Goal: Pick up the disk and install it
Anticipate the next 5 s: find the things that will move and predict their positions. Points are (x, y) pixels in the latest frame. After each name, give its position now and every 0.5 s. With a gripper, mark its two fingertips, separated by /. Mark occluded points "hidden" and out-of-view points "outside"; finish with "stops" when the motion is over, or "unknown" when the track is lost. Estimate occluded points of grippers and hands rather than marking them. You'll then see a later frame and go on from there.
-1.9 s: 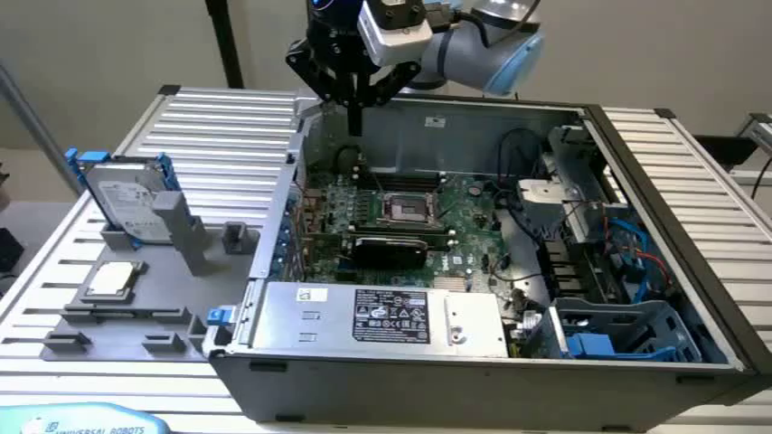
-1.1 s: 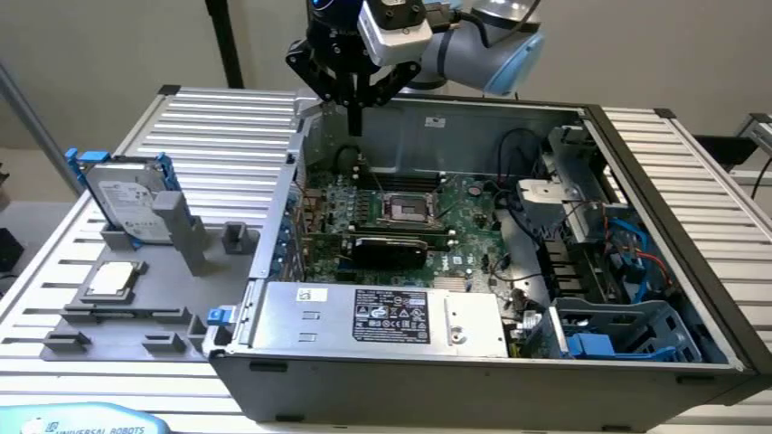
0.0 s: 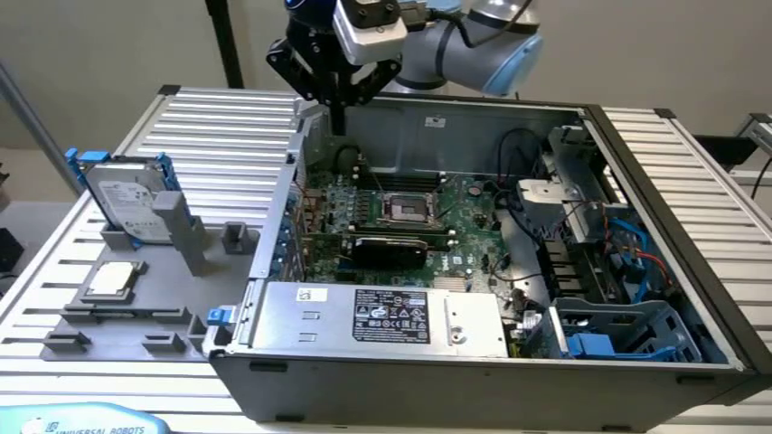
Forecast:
gripper: (342, 134)/(342, 134) (322, 133)/(321, 133) (301, 132)/(301, 132) (281, 132)/(280, 132) (260, 131)/(260, 131) (241, 130)/(240, 130) (220, 129)/(220, 129) (200, 128)/(199, 128) (179, 128)/(179, 128) (159, 128)/(158, 128) (139, 128)/(138, 128)

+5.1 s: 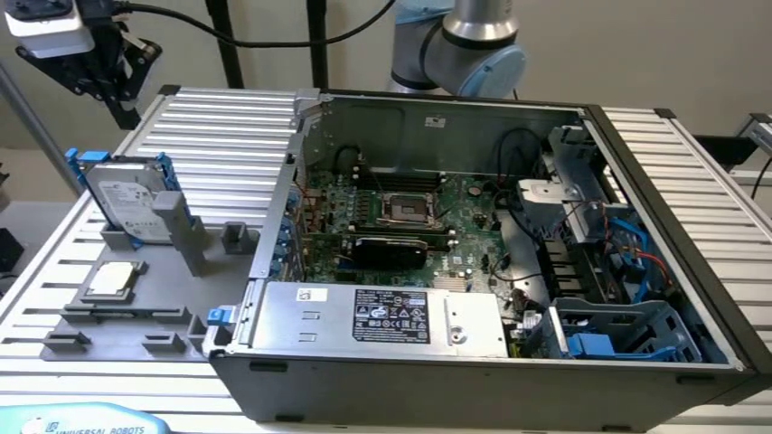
gripper: (135, 128)/(134, 128) (115, 128)/(115, 128) (96, 129)/(96, 129) (85, 130)/(84, 130) stops

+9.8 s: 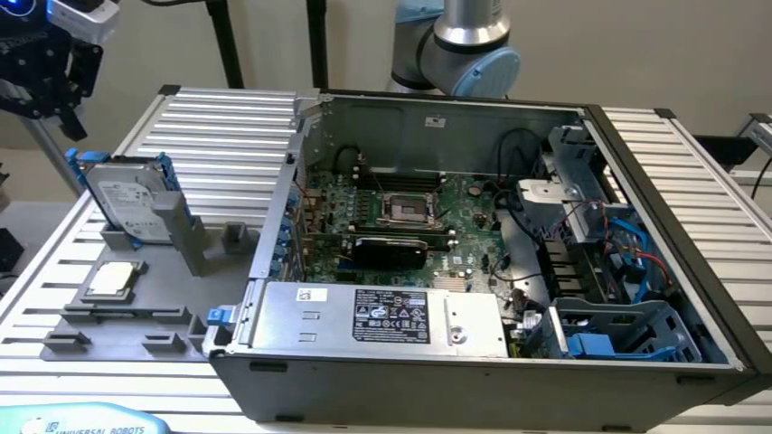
gripper: (77, 138)/(77, 139) (78, 140)/(77, 140) (80, 141)/(80, 141) (82, 143)/(81, 143) (83, 146)/(83, 146) (86, 149)/(86, 149) (88, 149)/(88, 149) (90, 146)/(90, 147) (94, 141)/(85, 152) (99, 139)/(82, 159) (103, 142)/(84, 166)

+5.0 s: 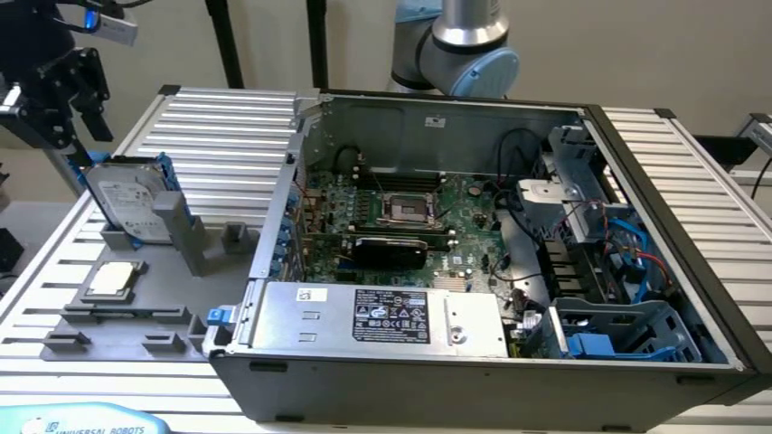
gripper: (103, 142)/(84, 166) (106, 148)/(88, 172) (109, 154)/(91, 177) (112, 160)/(95, 183) (115, 165)/(99, 189) (115, 169)/(99, 193) (115, 171)/(99, 194) stops

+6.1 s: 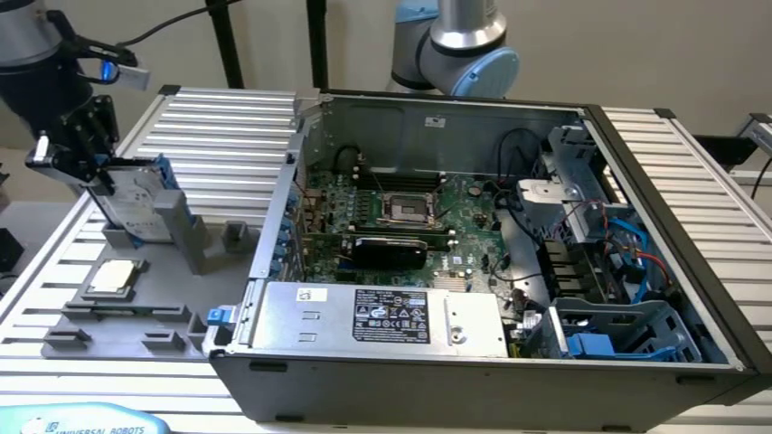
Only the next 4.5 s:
hard disk in blue caddy: (131, 200) (131, 202) (130, 203) (130, 203) (130, 203) (129, 200) (127, 195) (121, 185) (114, 173) (107, 160)
gripper: (113, 183)/(106, 195) (112, 185)/(104, 198) (112, 186)/(104, 198) (112, 186)/(104, 198) (112, 186)/(104, 198) (111, 185)/(103, 197) (108, 179)/(100, 192) (103, 169)/(94, 182) (95, 155)/(86, 167) (87, 139)/(77, 152)

